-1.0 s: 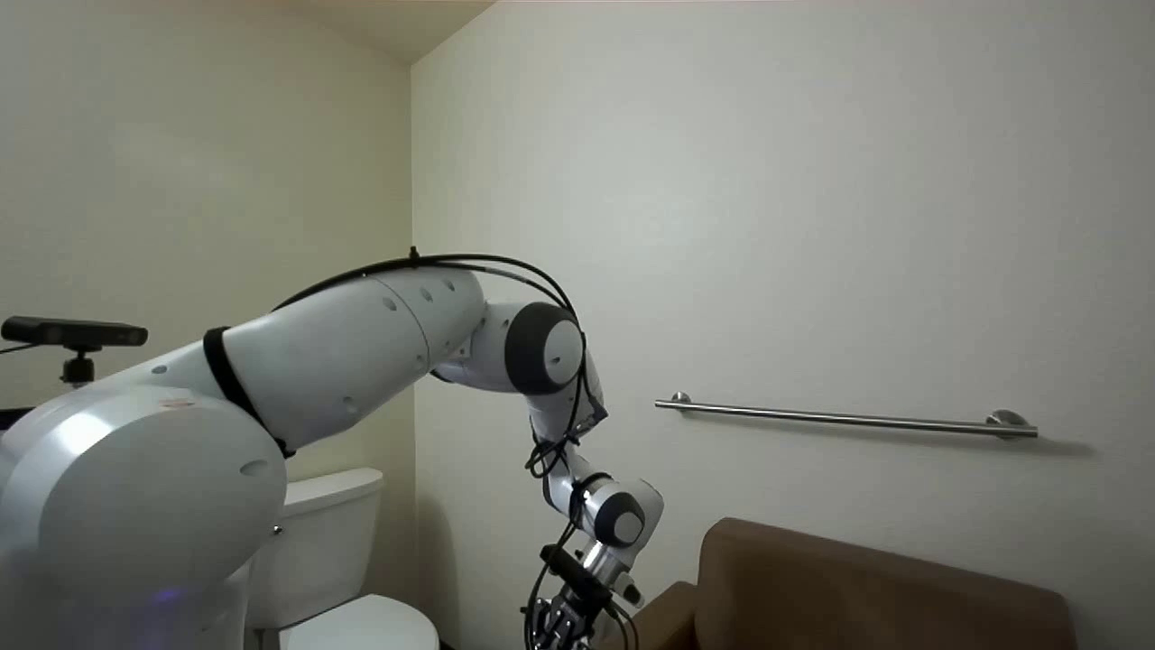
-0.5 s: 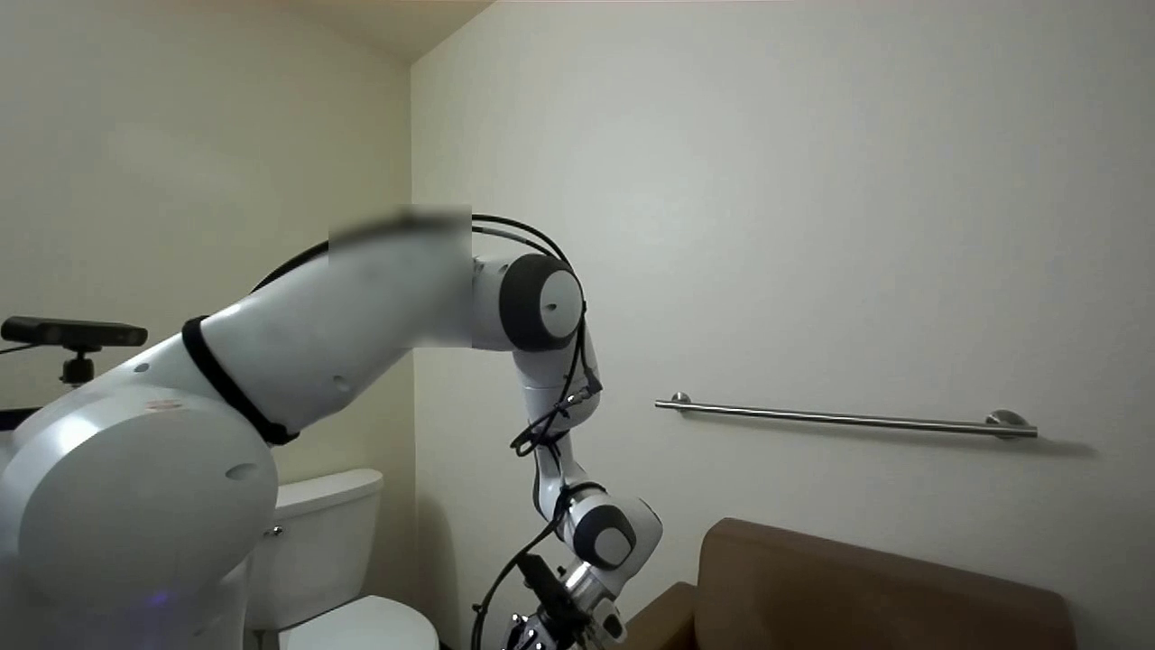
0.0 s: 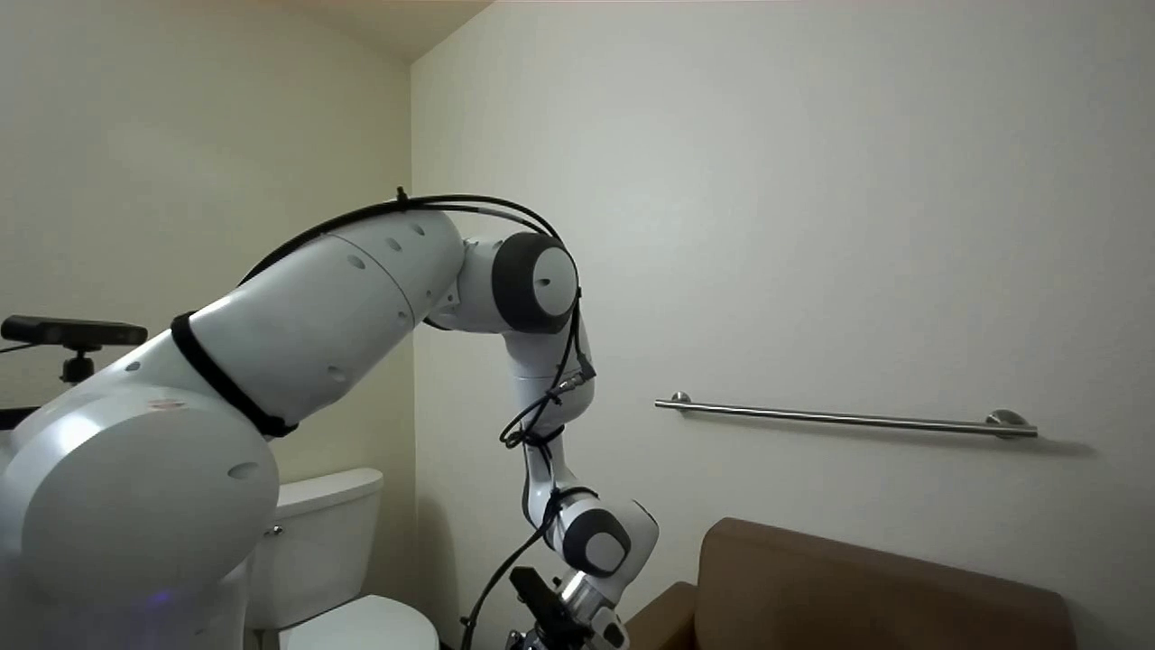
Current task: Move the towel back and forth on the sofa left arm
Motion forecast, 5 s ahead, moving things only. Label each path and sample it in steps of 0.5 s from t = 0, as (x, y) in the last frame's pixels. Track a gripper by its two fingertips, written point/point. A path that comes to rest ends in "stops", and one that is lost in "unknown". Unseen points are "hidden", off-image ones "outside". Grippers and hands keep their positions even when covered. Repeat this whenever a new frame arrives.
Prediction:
gripper: outside outside outside/(589, 647) (611, 640)/(604, 636) (607, 642)/(600, 638) outside outside outside outside outside outside

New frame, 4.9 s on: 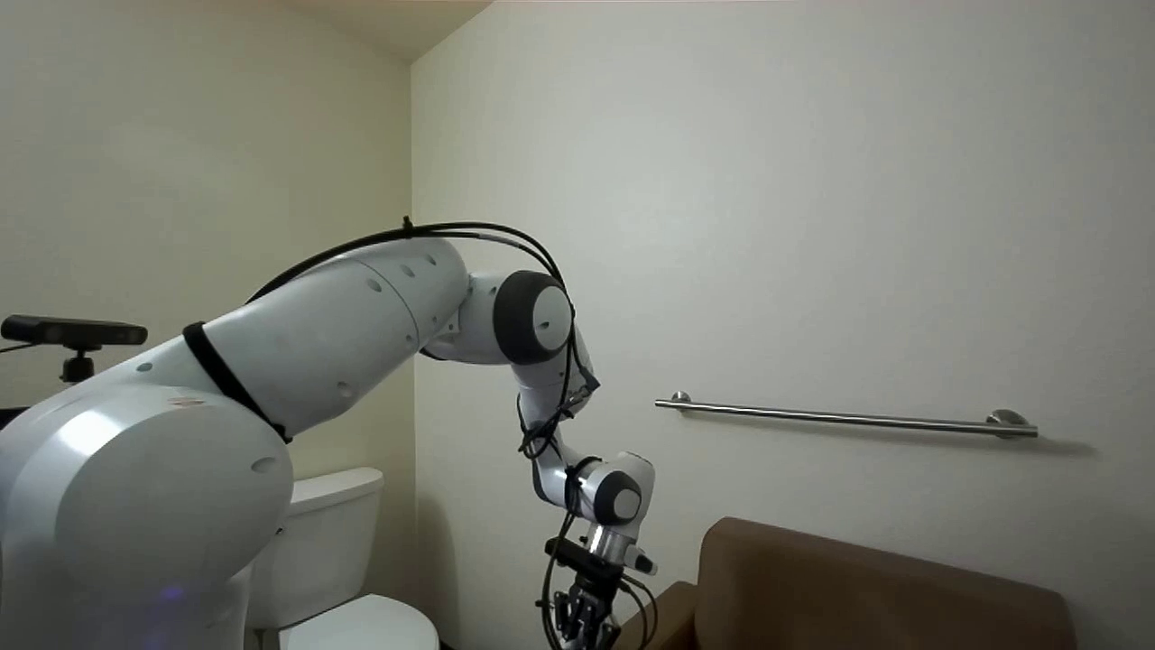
gripper: outside (595, 646)/(588, 642) (616, 630)/(609, 626) (594, 648)/(586, 645) outside outside outside outside outside (594, 648)/(587, 644) (609, 614)/(598, 608)

